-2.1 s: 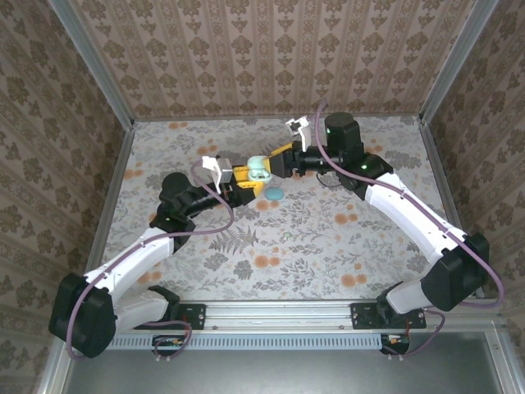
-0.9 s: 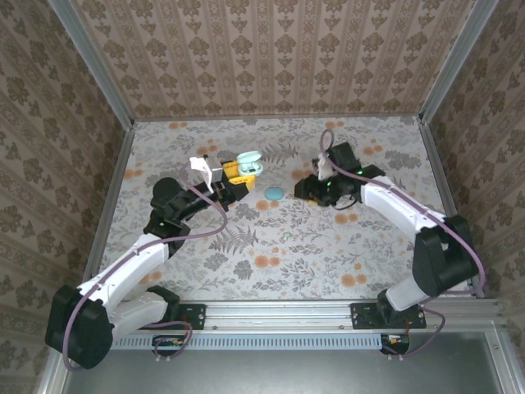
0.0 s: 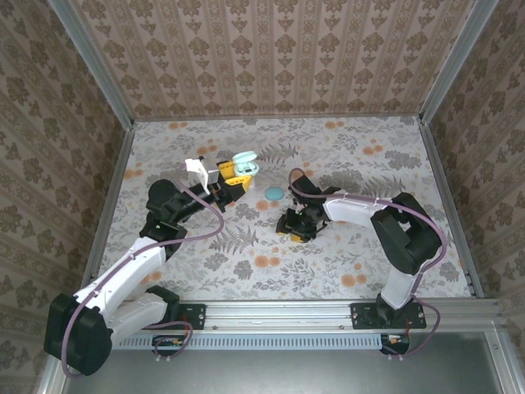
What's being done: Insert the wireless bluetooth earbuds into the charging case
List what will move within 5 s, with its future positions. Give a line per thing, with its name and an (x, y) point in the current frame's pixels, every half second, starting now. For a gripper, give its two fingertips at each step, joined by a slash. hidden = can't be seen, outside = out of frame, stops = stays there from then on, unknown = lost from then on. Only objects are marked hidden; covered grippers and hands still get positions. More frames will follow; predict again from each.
mint green earbud: (286, 236) (286, 236) (286, 236) (286, 236) hidden (285, 180) (260, 161) (252, 167) hidden hidden hidden
robot's right gripper: (280, 234)/(292, 239) (279, 232)/(290, 236) (279, 230)/(288, 232) (282, 232)/(288, 232) (282, 224)/(287, 224) (283, 173)/(287, 175) (260, 156)/(262, 158) (251, 162)/(253, 164) (247, 162)/(251, 163) stops

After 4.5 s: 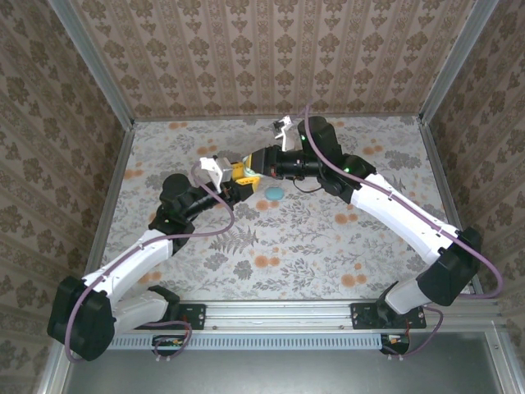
mint green charging case: (253, 167) (254, 168) (255, 169) (255, 169) (256, 169) (257, 168) (260, 167) (273, 169) (284, 189) (284, 217) (279, 217)
robot's left gripper: (252, 169)/(258, 177) (253, 169)/(259, 178) (253, 169)/(259, 177) (253, 169)/(258, 177) (252, 168)/(258, 177) (255, 169)/(261, 177) (257, 165)/(262, 174) (256, 165)/(266, 181) (237, 165)/(257, 189) (224, 165)/(249, 185) (221, 166)/(247, 185)
robot's right gripper: (246, 163)/(250, 165) (247, 166)/(252, 167) (248, 165)/(255, 166) (249, 164)/(257, 166) (264, 151)/(272, 153) (264, 157)/(274, 163) (256, 164)/(260, 172) (263, 167)/(265, 171) (295, 181)/(298, 186) (280, 216)/(285, 219) (279, 212)/(289, 218)

